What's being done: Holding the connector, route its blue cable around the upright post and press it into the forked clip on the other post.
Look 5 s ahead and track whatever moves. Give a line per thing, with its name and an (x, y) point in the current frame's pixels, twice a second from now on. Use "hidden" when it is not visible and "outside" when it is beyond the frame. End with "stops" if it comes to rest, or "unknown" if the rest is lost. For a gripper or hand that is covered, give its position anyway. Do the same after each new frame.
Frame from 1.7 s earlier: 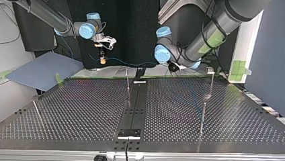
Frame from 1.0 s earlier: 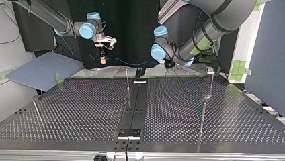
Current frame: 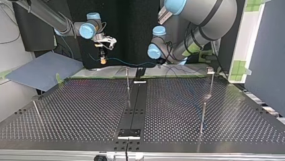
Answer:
robot's left gripper: (161, 65) (154, 66) (147, 65) (144, 65) (144, 65) (143, 66) (143, 64) (143, 63) (140, 64) (141, 64) (142, 65)
robot's right gripper: (104, 60) (104, 60) (106, 61) (107, 61) (110, 60) (111, 58) stops

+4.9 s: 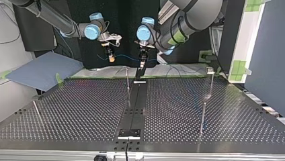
blue cable with connector: (163, 63) (162, 63) (161, 63) (160, 64) (159, 65) (157, 67) (156, 69) (155, 72) (154, 75) (152, 77) (151, 79)
robot's left gripper: (142, 65) (140, 64) (138, 64) (138, 64) (138, 66) (138, 67) (138, 71) (138, 72) (140, 76) (142, 80) (145, 80)
robot's right gripper: (112, 58) (112, 58) (110, 62) (106, 64) (103, 65) (101, 65) (100, 66) (98, 68) (94, 71) (92, 73) (86, 75)

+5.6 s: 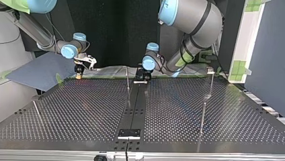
robot's left gripper: (145, 82) (144, 81) (139, 75) (138, 71) (133, 65) (131, 63) (131, 64) (133, 63) (127, 57) (125, 44) (129, 40)
robot's right gripper: (80, 75) (79, 74) (81, 74) (83, 74) (84, 73) (84, 73) (84, 73) (84, 73) (85, 73) stops

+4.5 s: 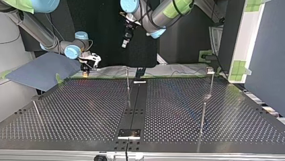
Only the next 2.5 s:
robot's left gripper: (125, 44) (129, 40) (134, 40) (142, 40) (150, 38) (159, 29)
robot's right gripper: (86, 73) (87, 73) (88, 74) (89, 74) (89, 76) (86, 81)

